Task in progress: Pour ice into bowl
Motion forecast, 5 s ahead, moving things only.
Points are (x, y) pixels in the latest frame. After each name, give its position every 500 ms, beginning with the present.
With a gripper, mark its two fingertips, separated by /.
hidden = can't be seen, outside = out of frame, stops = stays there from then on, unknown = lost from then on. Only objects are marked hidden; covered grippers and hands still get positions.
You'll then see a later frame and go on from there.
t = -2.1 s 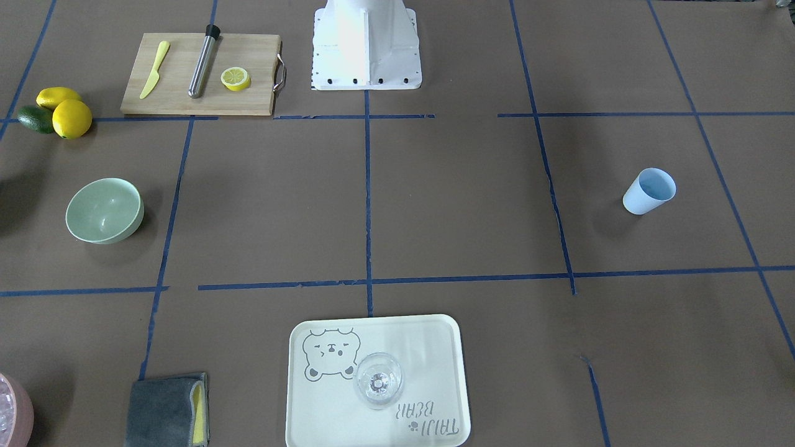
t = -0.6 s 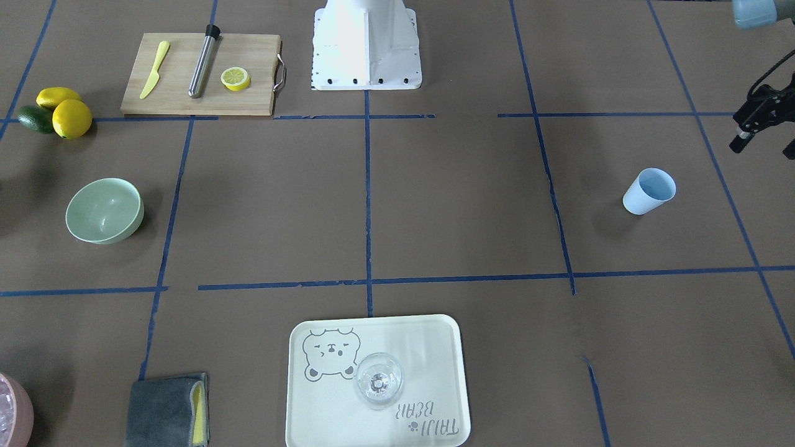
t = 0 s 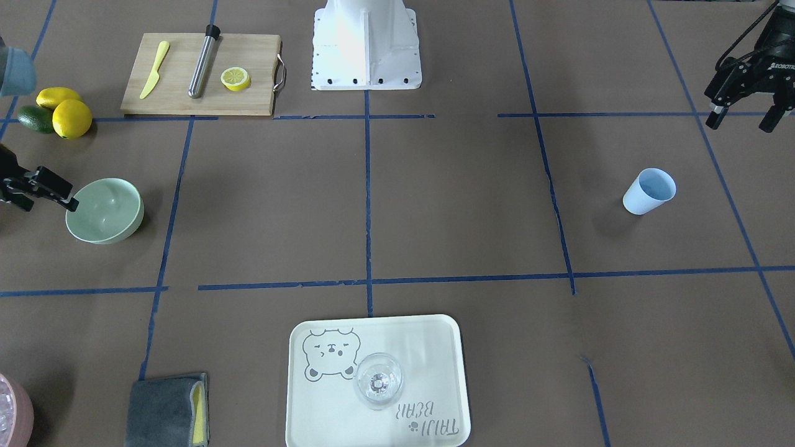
light green bowl: (104, 211) (104, 211) (104, 211) (109, 199) (128, 188) (192, 180) (289, 169) (373, 161) (428, 179) (456, 189) (464, 195)
robot's left gripper: (763, 130)/(713, 127) (775, 128)/(723, 127) (767, 129)/(716, 129) (731, 128)/(685, 129) (688, 126)/(647, 129) (663, 128)/(626, 132) (663, 146)/(627, 150) (656, 159)/(621, 164) (648, 166)/(613, 171) stops
robot's right gripper: (75, 207)/(33, 207) (97, 212)/(58, 211) (95, 213)/(71, 213) (90, 204)/(88, 205) (98, 190)/(96, 190) (164, 186)/(163, 186) (269, 172)/(267, 172) (344, 158)/(342, 158) (403, 180)/(401, 179) (431, 181)/(429, 181) (444, 191)/(441, 190)

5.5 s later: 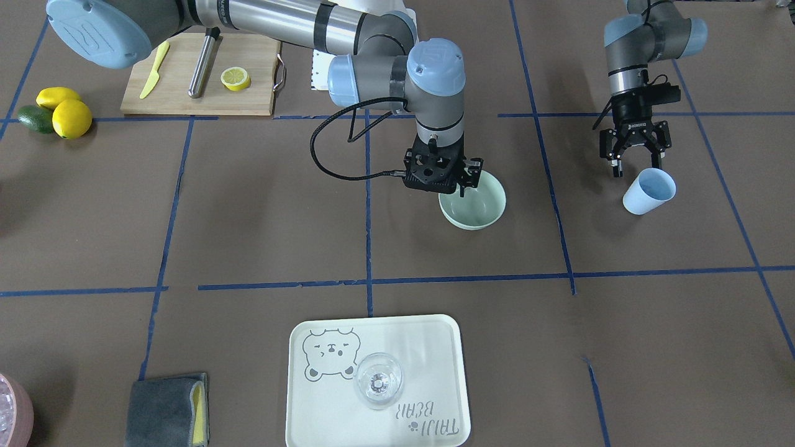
light blue cup: (648, 191) (651, 193) (653, 194) (655, 196) (657, 197) (655, 198) (640, 197) (625, 196) (590, 197) (558, 192) (533, 182)
robot's left gripper: (656, 171)/(620, 177) (662, 184)/(626, 191) (666, 191)/(631, 200) (666, 200)/(631, 208) (672, 204)/(637, 213) (671, 212)/(643, 218) (678, 216)/(644, 218) (653, 214)/(615, 216) (614, 217)/(575, 219) (574, 213)/(538, 218) (555, 195)/(526, 205)
robot's right gripper: (460, 193)/(429, 188) (469, 188)/(427, 182) (463, 183)/(420, 176) (442, 184)/(398, 177) (426, 190)/(383, 183) (391, 194)/(347, 186) (362, 193)/(319, 186) (347, 191)/(304, 185) (333, 194)/(291, 187) (326, 189)/(284, 183) (330, 187)/(288, 182)

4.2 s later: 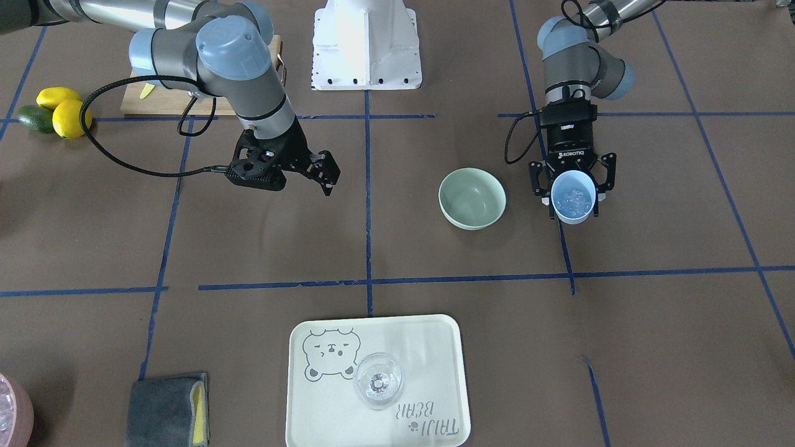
light blue cup: (573, 197) (548, 188) (532, 181) (535, 178) (539, 176) (540, 174) (540, 172) (539, 170) (533, 160) (526, 149) (516, 141)
clear ice cubes: (573, 202) hidden hidden hidden (471, 201) stops
robot's left gripper: (595, 217)/(557, 219) (566, 205)/(533, 212) (549, 191)/(525, 202) (546, 188)/(531, 200) (547, 184)/(542, 197) (546, 179)/(547, 193) (545, 177)/(546, 191) (546, 175)/(545, 190) (554, 167)/(544, 184) (547, 155)/(529, 173) (535, 153)/(507, 165)

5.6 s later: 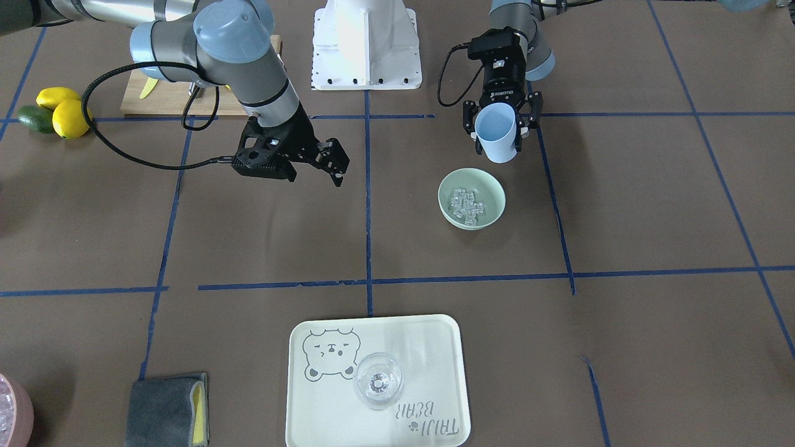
light blue cup: (497, 132) (495, 132) (495, 132) (546, 139) (590, 146) (623, 152) (650, 158) (647, 167) (645, 176) (642, 185) (642, 189)
robot's left gripper: (518, 150)/(483, 154) (502, 150)/(467, 146) (510, 155)/(475, 150) (551, 161)/(516, 160) (624, 163)/(587, 164) (664, 166)/(627, 168) (663, 176)/(630, 176) (663, 184)/(631, 183) (661, 196)/(630, 197) (655, 201)/(624, 202) (653, 206)/(622, 206)
robot's right gripper: (338, 183)/(296, 179) (339, 182)/(297, 178) (340, 181)/(298, 177) (341, 181)/(298, 177) (343, 180)/(300, 176) (345, 179)/(302, 175) (355, 173)/(313, 170) (388, 168)/(346, 165) (420, 172)/(379, 168) (430, 171)/(389, 167) (436, 171)/(395, 167)

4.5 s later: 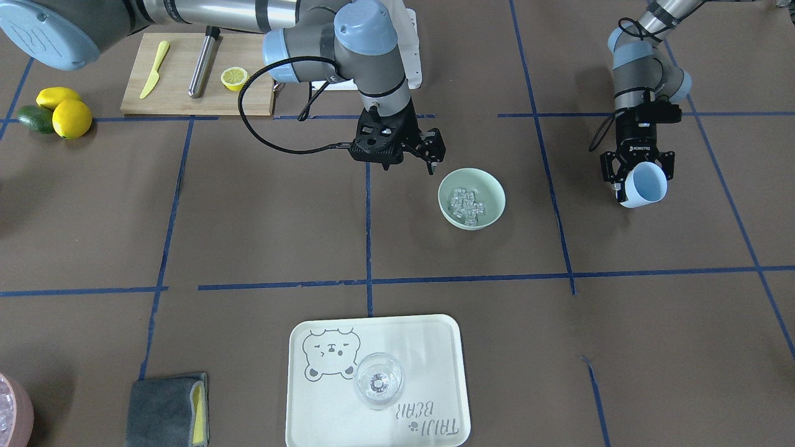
light green bowl: (472, 200) (472, 200) (472, 200) (472, 200) (472, 200) (472, 200) (472, 200) (472, 200) (467, 198) (431, 188) (396, 177)
clear ice cubes: (467, 206) (467, 206) (467, 206) (467, 206) (467, 206) (467, 206) (467, 206) (467, 206) (462, 205) (430, 195) (397, 186)
robot's left gripper: (655, 201)/(624, 201) (653, 206)/(622, 205) (662, 204)/(619, 203) (668, 207)/(623, 205) (675, 203)/(629, 200) (681, 203)/(634, 200) (693, 202)/(645, 198) (707, 204)/(656, 199) (740, 208)/(686, 202) outside/(743, 202) outside/(776, 205)
robot's right gripper: (430, 171)/(389, 167) (436, 171)/(394, 167) (442, 174)/(400, 170) (450, 181)/(409, 176) (454, 192)/(414, 188) (457, 195)/(416, 190) (460, 197)/(421, 192) (455, 202)/(423, 198) (444, 200)/(440, 199) (452, 189)/(450, 189) (410, 174)/(407, 174)

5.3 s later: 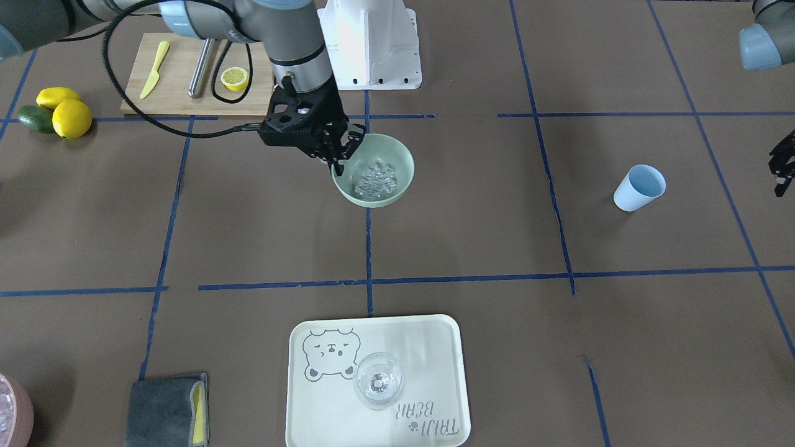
light green bowl: (373, 170) (292, 179) (211, 188) (154, 197) (100, 205) (83, 206) (72, 207) stops
clear ice cubes: (376, 180) (298, 189) (220, 198) (166, 205) (115, 212) (98, 212) (88, 211) stops
robot's left gripper: outside/(781, 193) outside outside/(794, 172) outside outside outside outside outside outside outside outside
robot's right gripper: (342, 173)/(339, 173) (249, 190)/(247, 189) (180, 191)/(178, 191) (114, 198)/(112, 198) (73, 210)/(70, 210) (51, 207)/(49, 207) (46, 201)/(11, 198) (1, 193)/outside outside outside outside

